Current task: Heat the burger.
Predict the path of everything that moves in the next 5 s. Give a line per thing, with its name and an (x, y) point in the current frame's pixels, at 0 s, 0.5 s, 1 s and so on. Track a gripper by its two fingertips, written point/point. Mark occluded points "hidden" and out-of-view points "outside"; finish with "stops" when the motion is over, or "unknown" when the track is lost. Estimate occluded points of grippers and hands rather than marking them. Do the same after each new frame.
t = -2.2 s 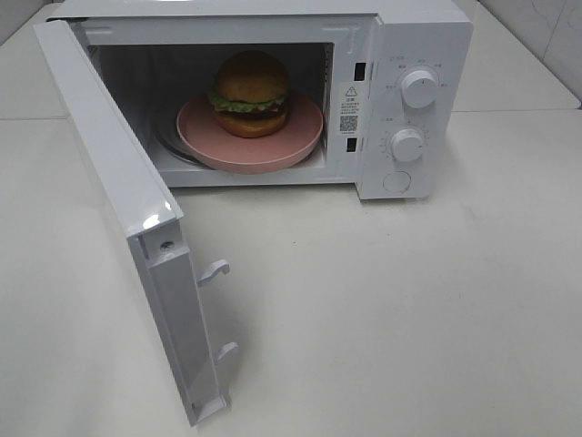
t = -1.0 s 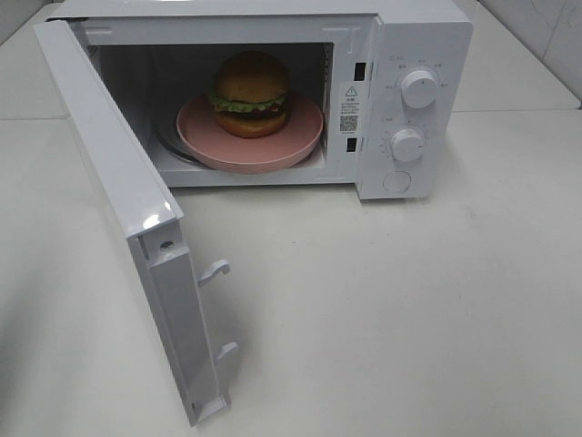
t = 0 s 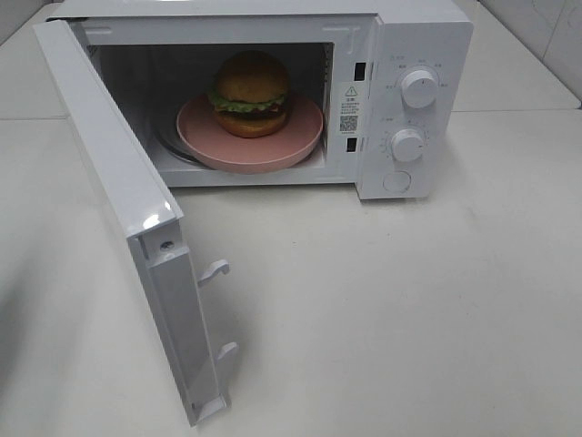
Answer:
white microwave door: (129, 213) (129, 213) (129, 213) (157, 194) (203, 151) (216, 123) (216, 115) stops
left gripper: outside outside (75, 164)/(77, 172) (93, 153)/(96, 161) (129, 134)/(132, 141) (178, 122)/(181, 128) (234, 114)/(238, 120) (277, 114)/(281, 119) (288, 116)/(294, 121) (261, 148)/(268, 153) (160, 161)/(167, 168)

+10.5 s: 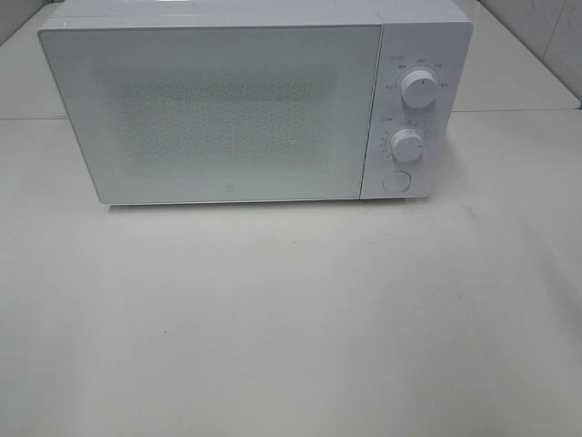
right gripper: outside (526, 106)/(537, 94) (507, 120)/(520, 109) (471, 139)/(491, 131) (430, 154)/(463, 152) (390, 170)/(435, 173) (382, 155)/(431, 157) (380, 148)/(428, 150) (382, 146)/(426, 147) (385, 143)/(424, 147) (391, 139)/(422, 153)

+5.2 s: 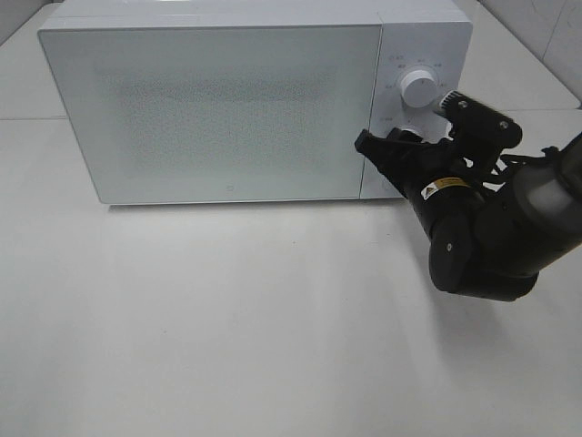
right gripper: (393, 137)/(421, 155) (403, 133)/(410, 161) (408, 132)/(405, 161) (408, 132)/(404, 162) (405, 130)/(402, 166) (398, 133)/(401, 179) (388, 166)/(404, 179) (377, 198)/(407, 180) (386, 220)/(406, 205) (455, 250)/(457, 234) outside

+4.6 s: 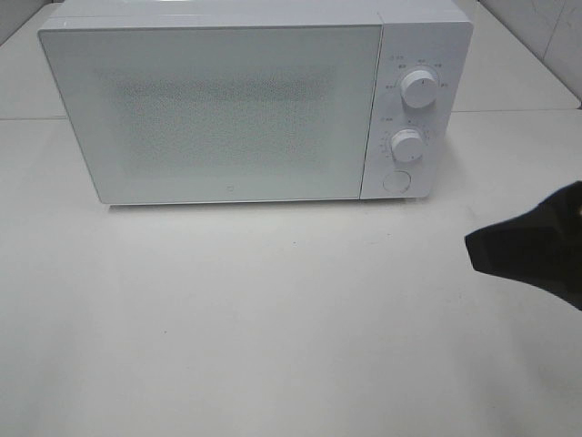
right gripper: (471, 257)/(470, 240) outside outside outside outside outside outside outside outside outside (577, 170)/(580, 166)

